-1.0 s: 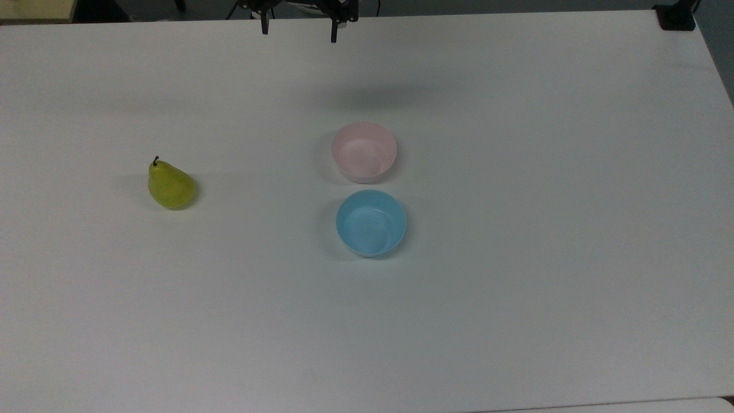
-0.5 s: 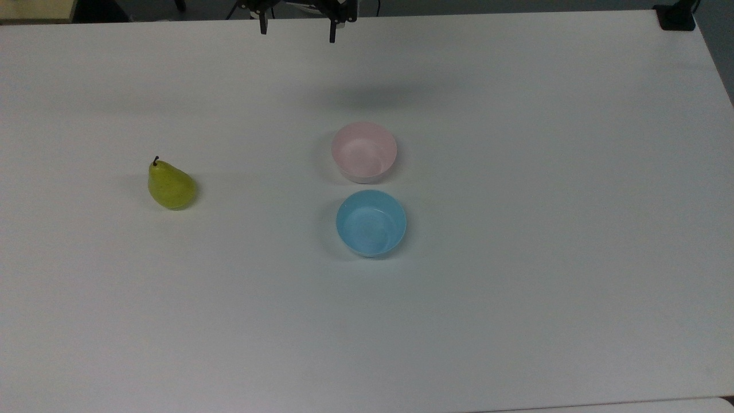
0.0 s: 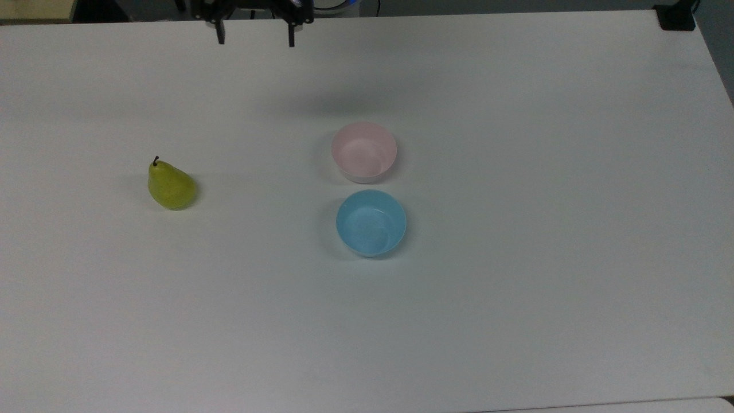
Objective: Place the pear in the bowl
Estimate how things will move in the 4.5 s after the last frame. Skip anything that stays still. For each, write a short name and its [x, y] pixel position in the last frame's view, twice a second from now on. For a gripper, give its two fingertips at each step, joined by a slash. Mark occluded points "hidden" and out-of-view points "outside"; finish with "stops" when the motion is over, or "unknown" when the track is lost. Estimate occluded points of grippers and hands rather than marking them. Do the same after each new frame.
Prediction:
green pear: [172, 186] [172, 186] [172, 186] [172, 186] [176, 188] [189, 175] [274, 137] [353, 134] [365, 148] [364, 156]
gripper: [226, 41]/[292, 45] [163, 93]/[226, 95] [133, 133]/[190, 137] [143, 173]/[197, 175] [153, 183]/[192, 184] [162, 173]/[203, 173] [258, 137]/[299, 132] [341, 134]/[378, 131] [351, 149]/[387, 148] [344, 151]/[391, 151]

